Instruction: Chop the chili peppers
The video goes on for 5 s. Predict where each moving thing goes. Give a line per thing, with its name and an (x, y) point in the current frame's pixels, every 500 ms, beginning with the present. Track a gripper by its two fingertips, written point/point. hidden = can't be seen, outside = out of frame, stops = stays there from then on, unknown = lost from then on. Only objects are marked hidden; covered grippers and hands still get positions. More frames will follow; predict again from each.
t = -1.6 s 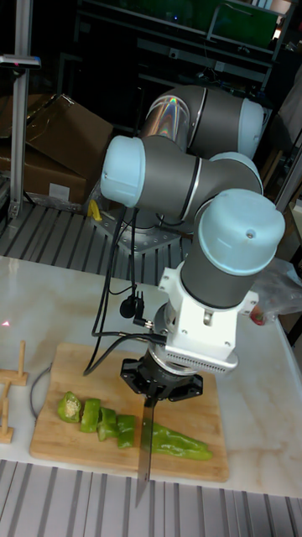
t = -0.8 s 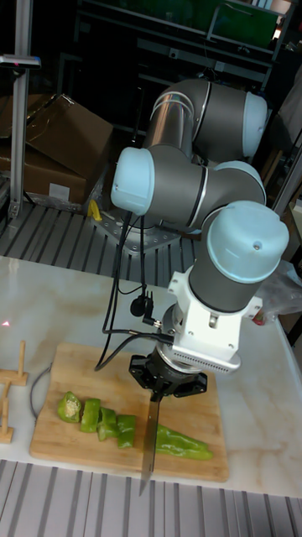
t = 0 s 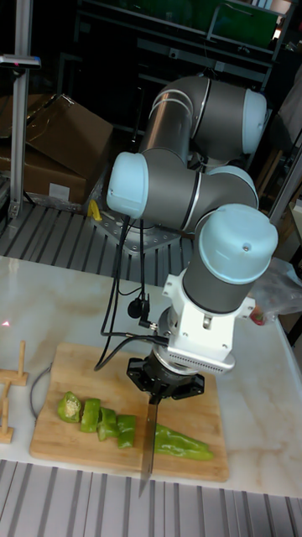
steel kitchen knife: (151, 422) (151, 424) (151, 426) (153, 427) (153, 426) (154, 422) (155, 418) (162, 409) (167, 409) (171, 414) (175, 419)
black two-finger gripper: (151, 403)/(156, 405) (150, 407)/(156, 408) (150, 411)/(156, 412) (151, 414)/(157, 415) (151, 414)/(157, 415) (152, 410)/(158, 411) (154, 405)/(159, 406) (157, 397)/(163, 398) (161, 397)/(167, 397) (166, 402)/(172, 403) (171, 408)/(177, 409)

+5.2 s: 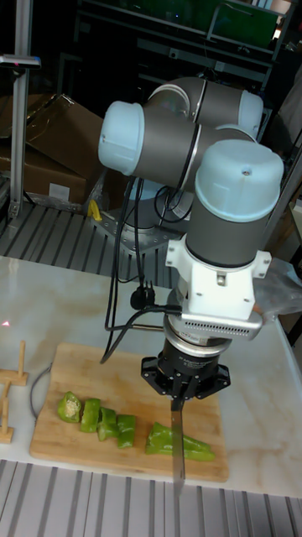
steel kitchen knife: (177, 420) (179, 426) (180, 427) (179, 424) (179, 422) (177, 422) (175, 421) (174, 422) (172, 424) (171, 426) (170, 428)
small green pepper slice: (154, 438) (154, 438) (154, 438) (154, 438) (154, 438) (155, 436) (157, 433) (156, 434) (155, 435) stops
black two-finger gripper: (173, 410)/(179, 411) (176, 414)/(182, 415) (177, 415)/(183, 416) (177, 413)/(183, 414) (177, 411)/(183, 412) (175, 411)/(180, 412) (172, 411)/(178, 412) (171, 412)/(177, 413) (170, 413)/(175, 414) (169, 415)/(174, 417) (168, 417)/(174, 418)

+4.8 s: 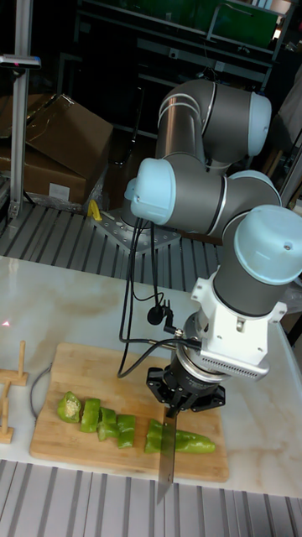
steel kitchen knife: (170, 428) (170, 428) (169, 429) (169, 431) (168, 433) (166, 431) (163, 430) (162, 428) (162, 425) (162, 422) (162, 419)
small green pepper slice: (154, 436) (154, 436) (154, 436) (153, 438) (153, 438) (151, 436) (149, 434) (148, 432) (147, 428) (146, 424) (146, 423)
black two-finger gripper: (168, 417)/(174, 418) (168, 417)/(173, 418) (168, 417)/(173, 419) (166, 419)/(172, 421) (165, 421)/(170, 422) (163, 419)/(169, 421) (161, 417)/(167, 419) (160, 415)/(165, 417) (160, 413)/(165, 414) (160, 411)/(166, 412) (160, 408)/(166, 410)

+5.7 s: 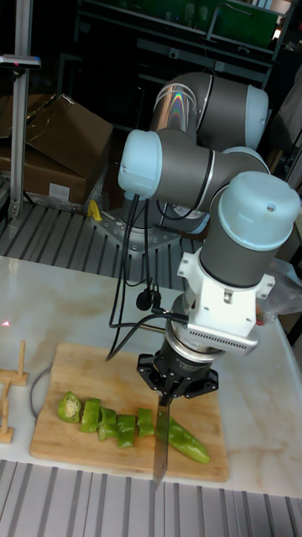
steel kitchen knife: (163, 416) (173, 428) (182, 440) (190, 454) (194, 470) (198, 477) (201, 473) (202, 464) (204, 457) (202, 457) (187, 459)
long green chili pepper: (184, 440) (184, 440) (184, 440) (184, 440) (184, 440) (184, 440) (184, 438) (181, 431) (180, 427) stops
black two-finger gripper: (160, 405)/(166, 406) (170, 418)/(176, 419) (180, 431)/(186, 432) (187, 445)/(194, 447) (192, 463)/(199, 465) (196, 472)/(203, 474) (198, 468)/(205, 470) (199, 459)/(206, 460) (201, 452)/(207, 453) (198, 451)/(204, 452) (182, 453)/(188, 454)

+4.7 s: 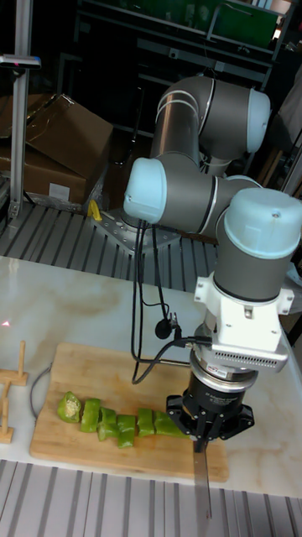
steel kitchen knife: (201, 457) (173, 461) (145, 465) (142, 464) (138, 462) (138, 460) (151, 449) (177, 425) (178, 418) (179, 412) (180, 407)
wide green pepper slice: (126, 431) (126, 431) (126, 431) (126, 428) (126, 425) stops
black two-finger gripper: (196, 452)/(202, 453) (168, 455)/(174, 455) (140, 457)/(146, 458) (136, 455)/(143, 456) (133, 453)/(139, 454) (133, 450)/(139, 451) (146, 440)/(153, 441) (172, 417)/(178, 418) (173, 409)/(179, 410) (175, 402)/(181, 403) (176, 396)/(181, 397)

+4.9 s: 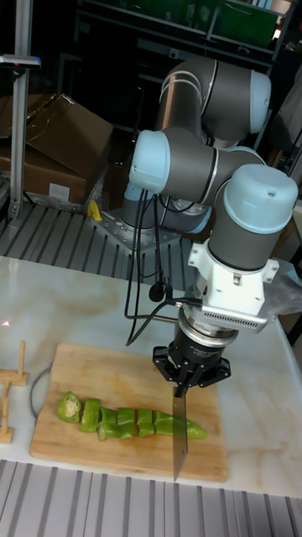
steel kitchen knife: (180, 407) (178, 407) (177, 407) (176, 408) (176, 411) (177, 414) (177, 418) (177, 422) (174, 427) (172, 433) (169, 436)
long green chili pepper: (180, 426) (180, 426) (180, 427) (180, 427) (180, 427) (180, 427) (180, 427) (180, 429) (179, 432) (177, 435) (176, 437)
black two-finger gripper: (176, 396)/(182, 397) (175, 397)/(180, 398) (173, 398)/(179, 399) (172, 399)/(178, 400) (172, 402)/(178, 403) (173, 405)/(178, 406) (173, 409)/(179, 410) (173, 413)/(178, 414) (170, 418)/(175, 419) (167, 423)/(172, 423) (164, 426)/(170, 427)

